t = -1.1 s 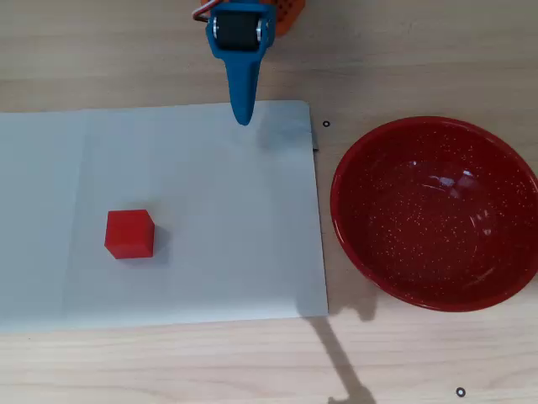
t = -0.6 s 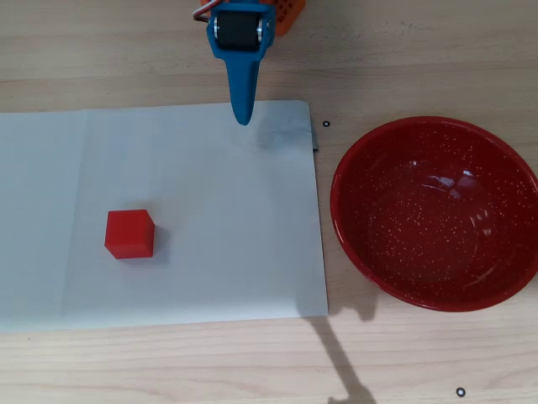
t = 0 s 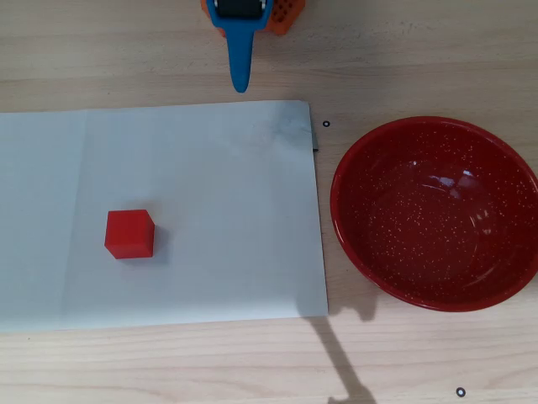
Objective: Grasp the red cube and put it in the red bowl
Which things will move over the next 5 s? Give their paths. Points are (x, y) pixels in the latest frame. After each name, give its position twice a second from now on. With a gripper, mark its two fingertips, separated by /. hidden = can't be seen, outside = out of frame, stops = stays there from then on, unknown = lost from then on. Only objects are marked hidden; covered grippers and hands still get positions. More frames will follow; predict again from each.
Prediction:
red cube: (129, 234) (129, 234) (129, 234) (129, 234) (129, 234) (129, 234) (130, 227) (131, 220) (141, 204) (164, 176) (277, 144)
blue gripper: (240, 91)/(240, 84) (209, 69)/(212, 57) (143, 110)/(154, 73) (119, 189)/(132, 115) (119, 246)/(128, 167) (117, 275)/(126, 187) (124, 263)/(130, 190) (131, 250)/(133, 193) (146, 233)/(145, 184) (171, 210)/(169, 155) (291, 181)/(278, 128)

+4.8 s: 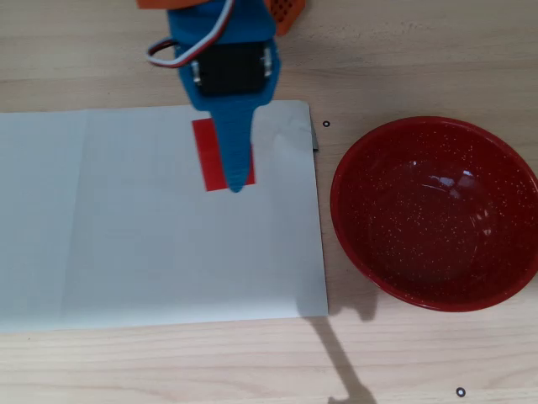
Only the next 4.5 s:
red cube: (224, 152) (357, 132) (444, 176) (451, 252) (440, 242) stops
blue gripper: (236, 190)/(230, 134) (372, 166)/(350, 120) (465, 164)/(424, 117) (449, 147)/(417, 110) (364, 49)/(358, 42) (278, 24)/(276, 19) (268, 72)/(267, 65) (258, 120)/(257, 112) (254, 127)/(253, 119) (251, 125)/(251, 117)

